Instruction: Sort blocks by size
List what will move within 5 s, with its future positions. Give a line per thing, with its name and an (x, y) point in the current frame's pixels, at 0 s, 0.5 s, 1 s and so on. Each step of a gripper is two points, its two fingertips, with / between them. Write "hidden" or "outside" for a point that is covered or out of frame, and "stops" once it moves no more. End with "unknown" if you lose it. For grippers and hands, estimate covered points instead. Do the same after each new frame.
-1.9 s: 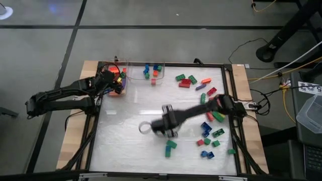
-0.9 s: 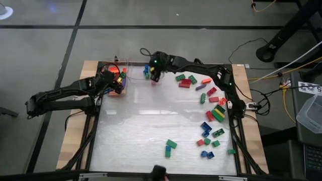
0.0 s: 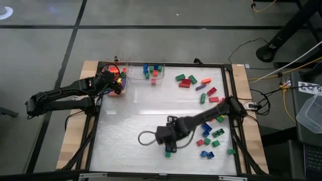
long green block: hidden hidden hidden hidden hidden hidden hidden (152, 130) (139, 121) (138, 119) (138, 117)
robot's left gripper: (114, 78)/(119, 81) (114, 78)/(119, 81) (114, 78)/(119, 81) (114, 78)/(119, 81) (114, 78)/(119, 81) (114, 78)/(119, 81) (120, 78)/(124, 82) (130, 100)/(129, 106) (134, 108)/(133, 114) stops
robot's right gripper: (167, 139)/(168, 131) (175, 151)/(176, 143) (173, 150)/(175, 143) (172, 147)/(174, 140) (169, 146)/(171, 139) (168, 143)/(170, 137) (168, 138)/(168, 137) (155, 132)/(155, 130) (140, 122)/(140, 120) (139, 122)/(139, 120) (141, 119)/(141, 117)

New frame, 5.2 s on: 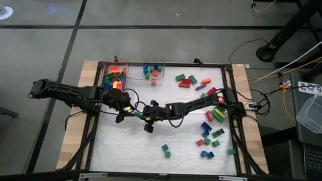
long green block: (138, 115) (137, 115) (132, 104) (125, 86) (122, 75) (121, 71) (122, 68) stops
robot's left gripper: (135, 110)/(135, 115) (135, 111)/(135, 115) (135, 112)/(135, 113) (133, 100)/(133, 101) (113, 75)/(115, 76) (121, 78)/(125, 81) (145, 111)/(142, 117) (161, 134)/(158, 140) (169, 146)/(165, 151) stops
robot's right gripper: (141, 118)/(141, 115) (138, 117)/(139, 115) (138, 118)/(139, 115) (147, 116)/(148, 108) (168, 122)/(169, 114) (175, 137)/(174, 128) (181, 140)/(182, 132) (181, 141)/(182, 133) stops

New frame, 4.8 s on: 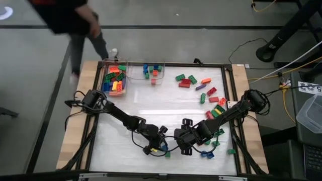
robot's left gripper: (167, 146)/(163, 151) (168, 145)/(164, 150) (168, 144)/(164, 149) (169, 141)/(165, 147) (169, 142)/(165, 148) (168, 143)/(164, 149) (168, 143)/(165, 148) (168, 143)/(167, 146) (161, 107)/(161, 111) (140, 68)/(142, 71) (136, 64)/(139, 67)
robot's right gripper: (179, 142)/(180, 134) (178, 143)/(179, 134) (178, 143)/(179, 134) (179, 143)/(179, 135) (179, 143)/(179, 135) (179, 143)/(179, 135) (178, 143)/(179, 135) (178, 144)/(178, 135) (172, 152)/(172, 143) (170, 156)/(170, 147) (167, 159)/(167, 150)

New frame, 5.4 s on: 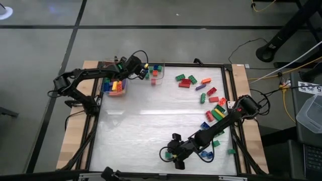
small green block: (168, 154) (168, 154) (168, 154) (165, 145) (152, 109) (146, 78) hidden (154, 66) stops
robot's left gripper: (136, 64)/(140, 67) (136, 65)/(140, 67) (137, 66)/(143, 70) (145, 74)/(149, 79) (130, 80)/(134, 85) (124, 87)/(129, 92) (127, 89)/(131, 95) (137, 94)/(140, 100) (137, 97)/(140, 103) stops
robot's right gripper: (168, 159)/(167, 151) (168, 159)/(168, 151) (167, 157)/(167, 148) (164, 146)/(164, 142) (149, 112)/(150, 108) (146, 69)/(149, 64) (157, 77)/(160, 72) (186, 118)/(186, 112) (208, 147)/(209, 141) (227, 153)/(230, 147) (232, 158)/(232, 152)

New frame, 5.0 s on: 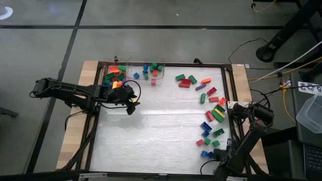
small green block: (152, 69) (152, 69) (152, 69) (152, 69) (152, 69) (152, 69) (152, 69) (157, 75) (158, 77) (157, 77) (151, 74)
small blue block: (136, 75) (136, 75) (136, 75) (136, 75) (136, 75) (136, 75) (136, 75) (146, 83) (149, 84) (148, 84) (141, 80)
small green block: (154, 66) (154, 66) (154, 66) (154, 66) (154, 66) (154, 66) (154, 66) (161, 75) (163, 78) (162, 78) (155, 75)
small green block: hidden hidden hidden hidden hidden (151, 74) (149, 77) (158, 84) (160, 85) (159, 85) (152, 82)
clear bin of small blocks: (146, 72) (146, 72) (146, 72) (146, 72) (146, 72) (146, 72) (146, 72) (156, 79) (159, 81) (158, 81) (152, 78)
robot's left gripper: (137, 97)/(140, 103) (137, 97)/(140, 103) (138, 97)/(140, 103) (140, 96)/(143, 102) (140, 103)/(142, 110) (140, 109)/(141, 115) stops
robot's right gripper: (232, 158)/(232, 152) (231, 155)/(231, 148) (227, 155)/(228, 152) (197, 139)/(197, 136) (160, 101)/(160, 98) (150, 75)/(151, 71) (153, 72)/(156, 66) (177, 84)/(178, 79) (174, 82)/(175, 77) (188, 81)/(190, 77) (168, 82)/(169, 79)

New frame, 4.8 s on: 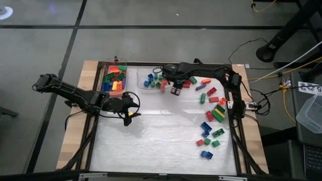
small green block: (155, 76) (143, 70) stops
small blue block: (146, 83) (133, 76) stops
small green block: (160, 77) (148, 71) stops
small green block: (158, 85) (144, 78) stops
clear bin of small blocks: (156, 80) (145, 74) stops
long red block: (184, 85) (184, 85) (184, 85) hidden hidden hidden hidden hidden hidden (149, 108) (147, 108)
robot's right gripper: (179, 86)/(180, 83) (167, 80)/(168, 77) (185, 88)/(186, 84) (185, 86)/(185, 83) (183, 94)/(184, 91) (183, 92)/(184, 88) (183, 94)/(184, 88) (181, 94)/(181, 93) (159, 102)/(160, 100) (149, 113)/(148, 111) (149, 109)/(148, 107)

